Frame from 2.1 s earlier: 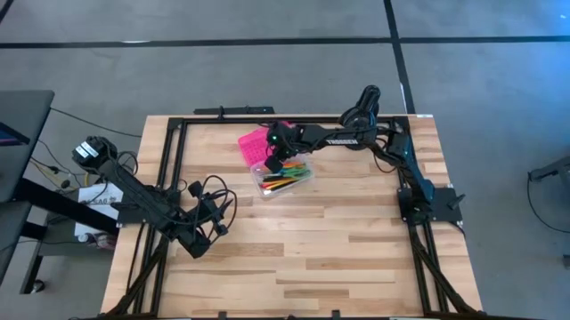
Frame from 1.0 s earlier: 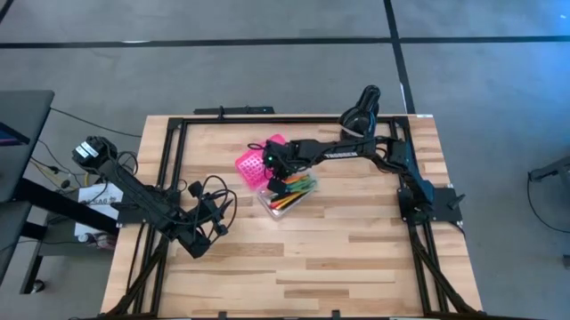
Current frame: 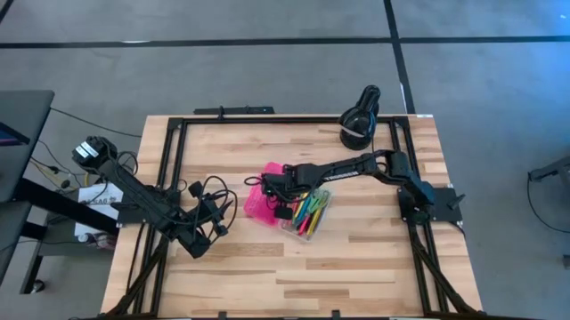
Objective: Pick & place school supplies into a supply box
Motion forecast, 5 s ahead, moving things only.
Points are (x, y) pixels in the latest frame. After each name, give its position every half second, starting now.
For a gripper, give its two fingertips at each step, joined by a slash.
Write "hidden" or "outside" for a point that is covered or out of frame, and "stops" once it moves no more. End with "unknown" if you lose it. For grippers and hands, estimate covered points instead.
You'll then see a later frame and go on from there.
robot's left gripper: (229, 194)/(233, 200) (229, 194)/(233, 200) (229, 194)/(233, 200) (229, 196)/(233, 202) (230, 192)/(233, 197) (236, 182)/(237, 186) (244, 179)/(244, 182) (247, 182)/(247, 185) (252, 187)/(252, 190) (256, 195)/(255, 198) (257, 201)/(256, 204)
robot's right gripper: (281, 196)/(281, 196) (283, 205)/(284, 205) (287, 208)/(287, 207) (312, 209)/(312, 208) (328, 205)/(328, 205) (333, 206)/(333, 206) (338, 208)/(338, 208) (332, 210)/(332, 210) stops

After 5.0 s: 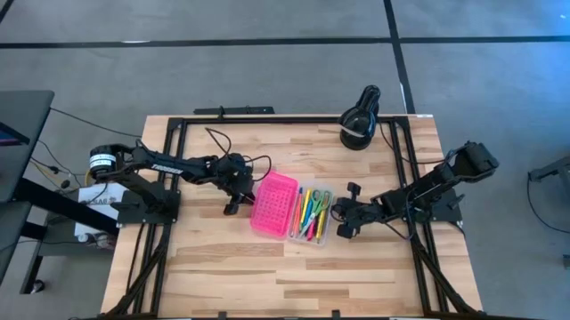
robot's left gripper: (257, 201)/(256, 204) (260, 202)/(258, 205) (262, 203)/(261, 206) (261, 202)/(260, 206) (257, 204)/(256, 207) (263, 209)/(262, 212) (264, 206)/(263, 209) (262, 202)/(261, 205) (264, 199)/(263, 203) (271, 205)/(270, 208) (280, 209)/(278, 213)

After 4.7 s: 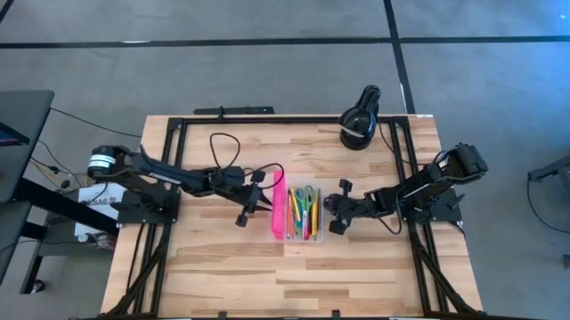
robot's left gripper: (274, 206)/(272, 210) (285, 209)/(283, 213) (282, 208)/(280, 211) (273, 210)/(272, 213) (275, 218)/(274, 222) (275, 220)/(274, 223) (274, 218)/(273, 222) (274, 221)/(273, 225) (274, 221)/(273, 225) (278, 207)/(278, 210) (242, 138)/(245, 140)
robot's right gripper: (322, 205)/(322, 205) (321, 205)/(321, 205) (325, 200)/(325, 200) (319, 203)/(319, 203) (317, 199)/(317, 199) (319, 192)/(319, 192) (312, 200)/(312, 200) (309, 204)/(309, 204) (310, 205)/(310, 205) (309, 209)/(309, 209) (324, 190)/(324, 190)

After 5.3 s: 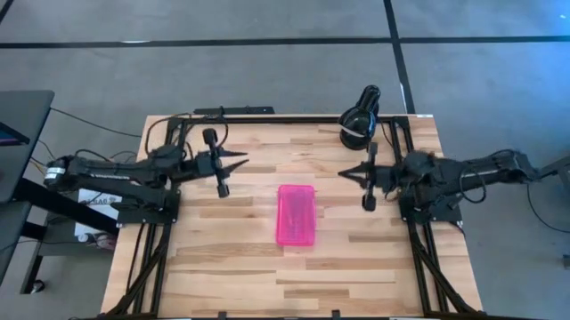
robot's left gripper: (249, 154)/(250, 158) (247, 155)/(247, 160) (222, 160)/(223, 164) (216, 167)/(217, 171) (219, 180)/(219, 184) (222, 186)/(222, 190) stops
robot's right gripper: (337, 175)/(337, 175) (341, 165)/(341, 165) (350, 172)/(350, 172) (350, 175)/(350, 175) (348, 178)/(348, 178) (353, 183)/(353, 183) (356, 187)/(356, 187) stops

